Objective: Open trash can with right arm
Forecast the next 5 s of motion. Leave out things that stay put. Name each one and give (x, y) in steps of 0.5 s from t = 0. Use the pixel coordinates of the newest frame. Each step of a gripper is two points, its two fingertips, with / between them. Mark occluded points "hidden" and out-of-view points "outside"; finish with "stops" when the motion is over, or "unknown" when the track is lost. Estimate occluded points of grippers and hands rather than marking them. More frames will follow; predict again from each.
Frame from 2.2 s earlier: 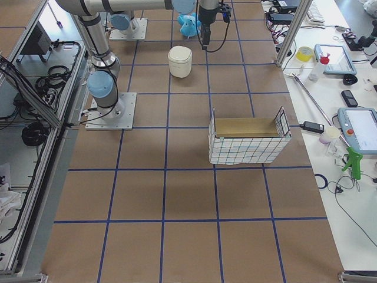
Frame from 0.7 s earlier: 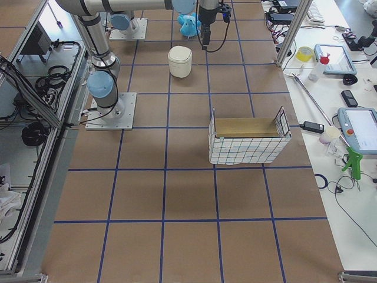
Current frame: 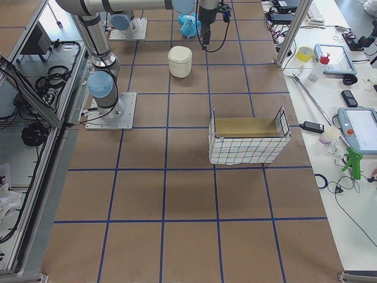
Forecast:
robot's right gripper: (203, 38)/(204, 50) (203, 38)/(204, 49) (203, 37)/(203, 49) (203, 37)/(203, 48) (199, 29)/(197, 39) (188, 34)/(188, 37) (180, 42)/(180, 42) (175, 49)/(175, 49) (174, 53)/(174, 53) (176, 55)/(176, 55) (176, 58)/(176, 58)

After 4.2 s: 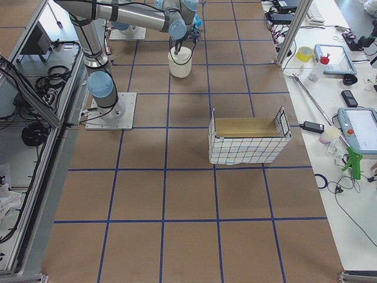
robot's right gripper: (175, 54)/(175, 54) (176, 57)/(176, 57) (177, 57)/(177, 57) (178, 51)/(178, 51) (182, 45)/(182, 45) (193, 44)/(193, 44) (198, 49)/(198, 49) (203, 49)/(203, 49) (206, 43)/(206, 43) (199, 44)/(199, 44) (199, 44)/(199, 45)

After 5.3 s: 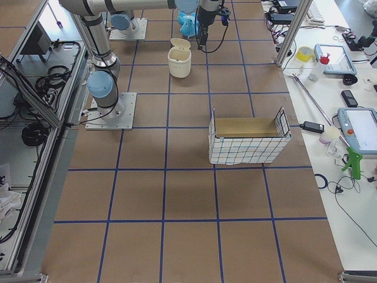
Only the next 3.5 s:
robot's right gripper: (199, 41)/(199, 49) (202, 40)/(202, 51) (208, 36)/(209, 48) (209, 34)/(209, 47) (204, 36)/(205, 48) (202, 37)/(202, 49) stops

